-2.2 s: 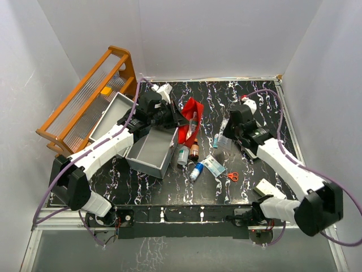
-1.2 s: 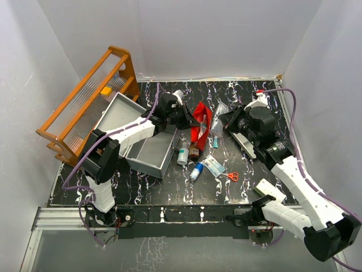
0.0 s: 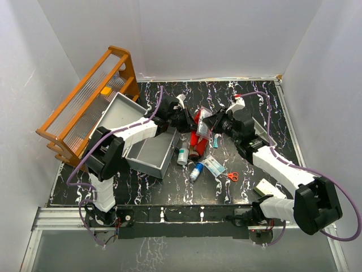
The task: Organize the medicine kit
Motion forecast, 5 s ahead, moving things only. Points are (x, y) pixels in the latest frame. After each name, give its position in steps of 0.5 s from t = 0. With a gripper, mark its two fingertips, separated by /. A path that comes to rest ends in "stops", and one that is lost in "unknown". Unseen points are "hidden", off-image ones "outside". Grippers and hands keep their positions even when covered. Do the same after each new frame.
robot's right gripper: (204, 119)/(205, 119) (203, 119)/(203, 120) (201, 113)/(202, 113) (202, 114)/(203, 114) (205, 122)/(206, 122) (208, 126)/(209, 126) (208, 123)/(209, 123) (204, 115)/(208, 117) (207, 120)/(209, 121) (206, 117)/(208, 118) (205, 124)/(207, 125)

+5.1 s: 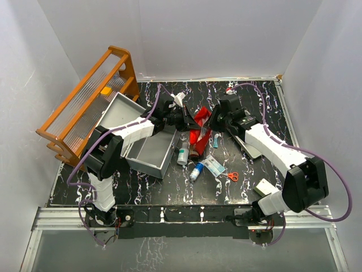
red fabric pouch: (201, 130) (200, 128) (197, 122) (193, 119) (191, 120) (192, 120) (190, 120) (189, 120) stops
clear plastic bag: (203, 130) (202, 128) (198, 122) (194, 119) (193, 120) (193, 120) (192, 121) (190, 121) stops
flat white and blue packet: (213, 165) (213, 165) (213, 165) (213, 165) (213, 165) (214, 165) (217, 163) (219, 162) (221, 162) stops
robot's left gripper: (200, 128)/(200, 128) (200, 127)/(200, 127) (195, 120)/(196, 120) (190, 117)/(191, 117) (190, 119)/(190, 118) (189, 119)/(190, 119) (189, 120)/(189, 119) (186, 119)/(186, 119) stops
robot's right gripper: (204, 125)/(206, 126) (205, 128)/(209, 129) (216, 126)/(225, 129) (221, 153)/(230, 156) (217, 161)/(227, 162) (214, 166)/(228, 166) (217, 163)/(227, 164) (212, 162)/(222, 162) (214, 162)/(220, 162) (215, 161)/(221, 160) (217, 158)/(219, 158)

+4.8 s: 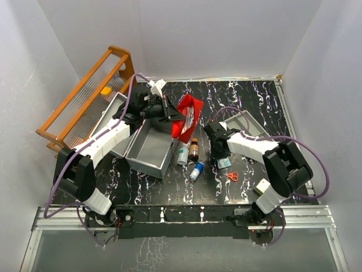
red fabric pouch: (187, 118) (187, 118) (188, 120) (192, 122) (199, 125) (203, 128) (203, 130) stops
clear plastic bag: (189, 119) (189, 119) (189, 120) (193, 123) (200, 126) (205, 129) (205, 131) stops
flat white and blue packet: (222, 159) (221, 160) (217, 156) (217, 147) (219, 134) (218, 126) (212, 128) (208, 129) (209, 129) (209, 132) (207, 133)
robot's left gripper: (185, 117)/(185, 117) (184, 117)/(185, 117) (184, 120)/(185, 120) (191, 122)/(191, 122) (202, 126)/(203, 126) (201, 127)/(202, 127) (202, 129)/(203, 129) stops
robot's right gripper: (217, 158)/(219, 158) (217, 158)/(218, 158) (216, 152)/(218, 152) (217, 147)/(218, 148) (220, 135)/(222, 136) (216, 124)/(218, 124) (211, 119)/(212, 120) (211, 120)/(212, 120) (211, 126)/(212, 126) stops

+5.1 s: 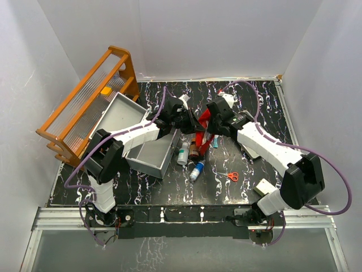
red fabric pouch: (204, 131) (205, 130) (205, 131) (205, 131) (204, 128) (197, 123) (191, 122) (191, 122) (192, 121) (194, 118) (198, 119)
clear plastic bag: (205, 133) (206, 132) (206, 132) (207, 131) (205, 128) (198, 123) (192, 122) (192, 122) (193, 122) (195, 119) (200, 120)
flat white and blue packet: (207, 133) (208, 133) (208, 133) (208, 132) (207, 128) (200, 123) (194, 122) (194, 122) (195, 121) (197, 118) (202, 119)
small teal sachet: (215, 141) (215, 141) (215, 141) (215, 141) (215, 141) (215, 141) (216, 141) (216, 141) (218, 141) (221, 139) (222, 134)
robot's left gripper: (204, 130)/(205, 129) (205, 128)/(206, 128) (206, 129)/(207, 128) (206, 129)/(206, 129) (204, 124)/(205, 124) (194, 118)/(194, 118) (188, 121)/(189, 121) (189, 121)/(190, 120) (189, 121)/(190, 121) (189, 120)/(190, 120) (197, 119)/(197, 118)
robot's right gripper: (211, 129)/(212, 129) (210, 134)/(211, 134) (211, 133)/(212, 133) (210, 128)/(214, 129) (221, 124)/(232, 128) (222, 147)/(233, 151) (221, 143)/(229, 146) (216, 136)/(220, 137) (217, 138)/(219, 138) (219, 137)/(221, 137) (224, 125)/(226, 126)

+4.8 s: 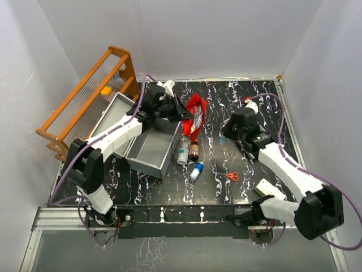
red fabric pouch: (195, 116) (205, 125) (210, 126) (211, 126) (212, 128) (213, 130) (213, 131) (212, 130) (208, 126) (205, 128) (206, 132)
clear plastic bag: (196, 118) (206, 125) (210, 127) (211, 127) (213, 128) (213, 130) (214, 132) (213, 131) (209, 126) (207, 128) (207, 132)
flat white and blue packet: (199, 117) (208, 124) (212, 126) (213, 127) (214, 127) (214, 130) (215, 131) (215, 131) (210, 125) (208, 127) (209, 131)
small teal sachet: (223, 137) (219, 128) (214, 126) (214, 127) (215, 124) (215, 125) (217, 127) (217, 127) (212, 123) (210, 125) (211, 129)
robot's left gripper: (193, 116)/(194, 116) (203, 124)/(204, 123) (208, 125)/(208, 125) (209, 125)/(210, 125) (210, 126)/(210, 126) (210, 128)/(211, 128) (211, 128)/(211, 128) (211, 129)/(211, 128) (206, 125)/(206, 124) (205, 124)/(205, 124) (204, 131)/(205, 130)
robot's right gripper: (223, 129)/(224, 130) (218, 119)/(220, 120) (214, 119)/(216, 120) (217, 122)/(218, 123) (218, 118)/(219, 119) (217, 117)/(218, 117) (217, 120)/(222, 122) (216, 118)/(222, 120) (228, 132)/(237, 136) (231, 159)/(243, 166) (230, 167)/(240, 173)

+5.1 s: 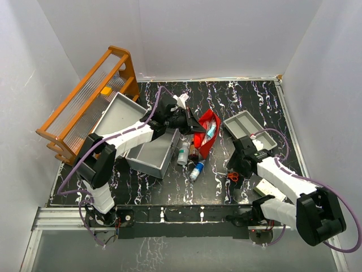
red fabric pouch: (206, 133) (206, 133) (206, 132) (201, 124) (188, 116) (188, 116) (189, 117) (191, 120) stops
clear plastic bag: (208, 132) (208, 132) (208, 132) (203, 124) (189, 117) (189, 117) (191, 118) (193, 121) stops
flat white and blue packet: (210, 131) (210, 131) (210, 131) (205, 124) (191, 116) (191, 116) (192, 118) (195, 121) stops
small teal sachet: (212, 130) (212, 130) (211, 129) (206, 121) (192, 113) (192, 114) (194, 115) (196, 118) stops
orange-handled scissors: (229, 176) (227, 175) (222, 174) (219, 172) (221, 172) (224, 171) (226, 171) stops
robot's left gripper: (205, 131)/(205, 130) (205, 131)/(206, 131) (205, 131)/(205, 130) (199, 122)/(200, 122) (186, 115)/(186, 115) (186, 115)/(186, 115) (188, 117)/(189, 117) (190, 119)/(190, 119) stops
robot's right gripper: (230, 168)/(240, 174) (229, 171)/(240, 179) (219, 171)/(229, 180) (216, 168)/(231, 175) (214, 168)/(234, 170) (218, 167)/(234, 169) (225, 167)/(228, 168) (226, 167)/(233, 169) (225, 171)/(228, 172) (225, 175)/(228, 176) (226, 175)/(228, 176)

